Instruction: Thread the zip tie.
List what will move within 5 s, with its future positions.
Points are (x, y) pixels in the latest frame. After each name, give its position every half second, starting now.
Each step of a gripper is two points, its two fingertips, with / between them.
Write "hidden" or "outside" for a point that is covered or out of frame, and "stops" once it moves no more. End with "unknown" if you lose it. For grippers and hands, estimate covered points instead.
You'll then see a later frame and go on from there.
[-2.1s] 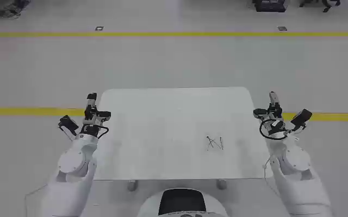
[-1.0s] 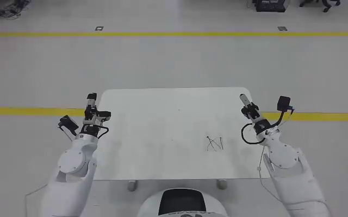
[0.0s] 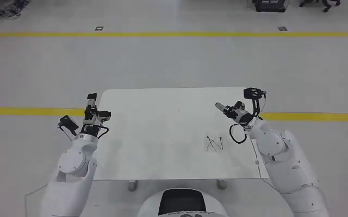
robot's right gripper: (215, 104)/(236, 106) (205, 116)/(230, 110) (204, 119)/(230, 110) (200, 129)/(225, 116) (201, 136)/(225, 125) (202, 138)/(226, 128) (202, 141)/(226, 132) (200, 140)/(224, 132) (199, 140)/(223, 132) (199, 141)/(223, 133) (202, 140)/(226, 133)

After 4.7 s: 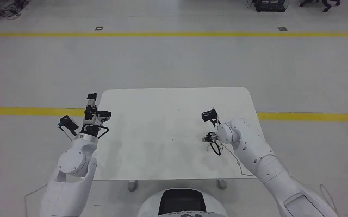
robot's right gripper: (201, 140)/(225, 132) (204, 140)/(224, 133) (206, 140)/(219, 136) (207, 141)/(216, 138) (209, 142)/(213, 140) (209, 143)/(213, 141) (208, 143)/(212, 142) (209, 143)/(211, 142) (209, 143)/(211, 142) (210, 141)/(210, 141) (211, 141)/(211, 140)

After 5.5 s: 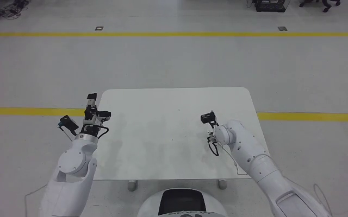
black zip tie: (212, 139) (211, 137) (210, 138) (210, 139) (210, 140) (210, 138) (210, 137) (210, 136) (210, 134) stops
robot's right gripper: (211, 138)/(211, 138) (210, 136)/(210, 136) (208, 136)/(209, 136) (208, 137)/(210, 136) (207, 137)/(212, 136) (207, 137)/(212, 136) (208, 136)/(211, 135) (209, 135)/(210, 135) (209, 134)/(210, 134) (212, 131)/(212, 131) (210, 134)/(210, 134)

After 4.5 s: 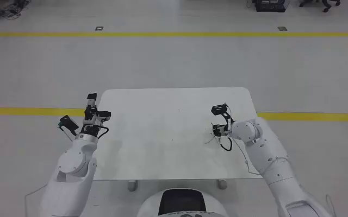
black zip tie: (213, 131) (212, 133) (210, 135) (208, 134) (206, 131) (207, 128) (205, 125) (203, 124) (203, 122) stops
robot's left gripper: (106, 113)/(93, 94) (106, 113)/(93, 94) (106, 113)/(93, 94) (107, 113)/(96, 94) (122, 115)/(123, 100) (152, 122)/(172, 120) (156, 121)/(179, 123) (164, 123)/(191, 132) (167, 123)/(193, 142) (175, 121)/(197, 144) (177, 118)/(195, 142)
robot's right gripper: (212, 131)/(212, 131) (210, 134)/(210, 134) (209, 136)/(209, 136) (207, 135)/(208, 135) (205, 130)/(205, 130) (206, 125)/(206, 126) (204, 125)/(204, 125) (201, 124)/(202, 124) (203, 120)/(203, 121) stops

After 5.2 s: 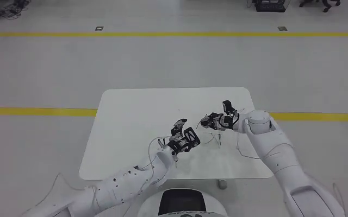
black zip tie: (201, 121) (200, 122) (199, 124) (197, 125) (196, 125) (195, 125) (194, 126) (193, 127) (190, 124) (188, 119) (190, 120)
robot's left gripper: (180, 118)/(197, 142) (182, 115)/(194, 140) (184, 114)/(195, 139) (187, 114)/(196, 140) (191, 117)/(197, 138) (193, 122)/(197, 133) (194, 126)/(195, 128) (194, 126)/(194, 126) (189, 120)/(189, 121) (184, 119)/(184, 119) (185, 121)/(186, 121)
robot's right gripper: (200, 120)/(200, 120) (199, 121)/(199, 121) (198, 123)/(198, 123) (196, 124)/(196, 124) (196, 123)/(196, 123) (196, 123)/(196, 124) (196, 124)/(196, 124) (196, 124)/(196, 125) (200, 112)/(203, 135) (201, 111)/(204, 135) (203, 109)/(204, 133)

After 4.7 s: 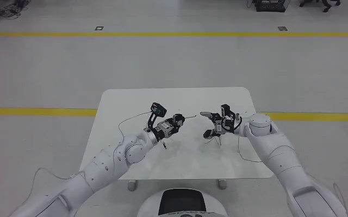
black zip tie: (186, 118) (193, 122) (198, 125) (198, 129) (197, 132) (196, 133) (194, 132) stops
robot's left gripper: (183, 118)/(184, 118) (191, 125)/(191, 125) (193, 124)/(193, 124) (192, 128)/(192, 128) (190, 131)/(190, 130) (190, 134)/(190, 133) (188, 132)/(188, 132) stops
robot's right gripper: (201, 111)/(204, 135) (206, 115)/(207, 135) (207, 123)/(209, 137) (208, 123)/(205, 137) (206, 126)/(203, 140) (207, 125)/(201, 140) (208, 125)/(204, 140) (206, 125)/(204, 138) (203, 129)/(202, 136) stops

